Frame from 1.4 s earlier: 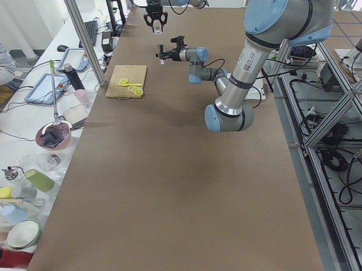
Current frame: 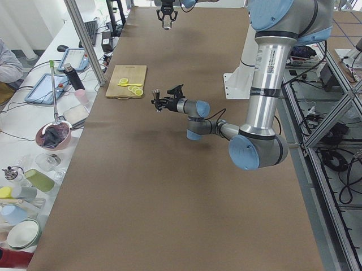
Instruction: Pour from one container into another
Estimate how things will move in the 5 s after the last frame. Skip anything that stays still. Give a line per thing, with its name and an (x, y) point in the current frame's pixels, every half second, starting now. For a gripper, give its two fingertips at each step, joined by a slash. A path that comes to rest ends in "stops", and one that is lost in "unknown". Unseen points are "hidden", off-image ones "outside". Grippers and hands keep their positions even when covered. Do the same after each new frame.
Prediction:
steel jigger: (157, 100) (163, 117) (170, 134) (177, 151) (178, 157) (178, 163) (178, 165) stops
small clear glass: (167, 23) (169, 25) (170, 27) (172, 28) (169, 35) (165, 43) (164, 48) (165, 50) (166, 51) stops
robot's left gripper: (152, 102)/(154, 101) (155, 122)/(157, 120) (163, 140)/(164, 137) (174, 156)/(175, 152) (176, 164)/(177, 161) (176, 170)/(176, 167) (174, 170)/(174, 167) (173, 170)/(173, 166) (174, 173)/(174, 163) (177, 175)/(177, 159) (180, 174)/(181, 158)
robot's right gripper: (171, 30)/(165, 30) (173, 29)/(167, 29) (175, 32)/(169, 31) (175, 36)/(170, 35) (168, 40)/(162, 40) (166, 50)/(160, 49) (168, 54)/(162, 54) (168, 56)/(163, 55) (169, 57)/(164, 57) (170, 58)/(164, 57) (172, 56)/(162, 55)

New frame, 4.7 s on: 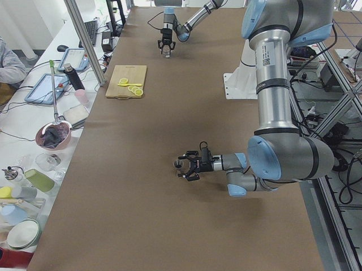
robot's left gripper: (178, 174)/(178, 159) (180, 172)/(182, 156) (178, 167)/(180, 150) (174, 169)/(177, 153) (153, 163)/(160, 148) (134, 177)/(137, 159) (133, 199)/(131, 180) (137, 203)/(142, 181) (139, 202)/(145, 180) (152, 204)/(155, 181) (154, 204)/(157, 182)
robot's right gripper: (170, 57)/(163, 57) (172, 56)/(162, 55) (172, 55)/(162, 53) (174, 50)/(164, 49) (164, 35)/(156, 34) (157, 26)/(153, 23) (163, 19)/(162, 15) (172, 13)/(174, 8) (175, 11)/(178, 6) (177, 12)/(180, 7) (179, 13)/(182, 7)

